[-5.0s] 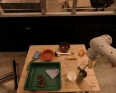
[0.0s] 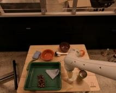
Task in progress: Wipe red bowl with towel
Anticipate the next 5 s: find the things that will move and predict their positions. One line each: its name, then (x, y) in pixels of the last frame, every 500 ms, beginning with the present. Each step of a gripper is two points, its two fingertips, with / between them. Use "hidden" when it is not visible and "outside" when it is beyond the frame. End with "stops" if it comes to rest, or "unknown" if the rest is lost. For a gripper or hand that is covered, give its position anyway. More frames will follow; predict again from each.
white cup: (72, 77) (72, 78) (73, 78) (73, 79) stops
robot gripper: (70, 78)/(71, 71) (69, 79)/(69, 71) (68, 79)/(68, 71) (67, 80)/(67, 71) (63, 81)/(61, 70) (58, 82)/(54, 70) (54, 83)/(48, 69) (53, 81)/(48, 67) (51, 79)/(48, 65) (52, 79)/(49, 66) (54, 80)/(51, 66)

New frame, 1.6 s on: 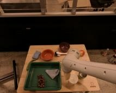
robot gripper: (67, 80)/(66, 71) (62, 81)/(59, 70) (57, 82)/(52, 70) (54, 82)/(48, 69) (52, 80)/(48, 67) (52, 79)/(48, 65) (53, 80)/(50, 66) (54, 79)/(51, 67) (53, 78)/(51, 67) (52, 76)/(51, 68) (52, 75)/(50, 69)

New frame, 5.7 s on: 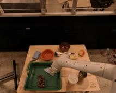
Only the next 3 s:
gray towel: (51, 71) (51, 71) (51, 71) (50, 72) (49, 71) (49, 69) (51, 66)
robot gripper: (51, 73)/(50, 70) (52, 76)/(50, 67) (54, 78)/(50, 66) (53, 76)/(51, 69) (52, 74)/(51, 70) (52, 71)/(52, 69) (55, 67)/(54, 66)

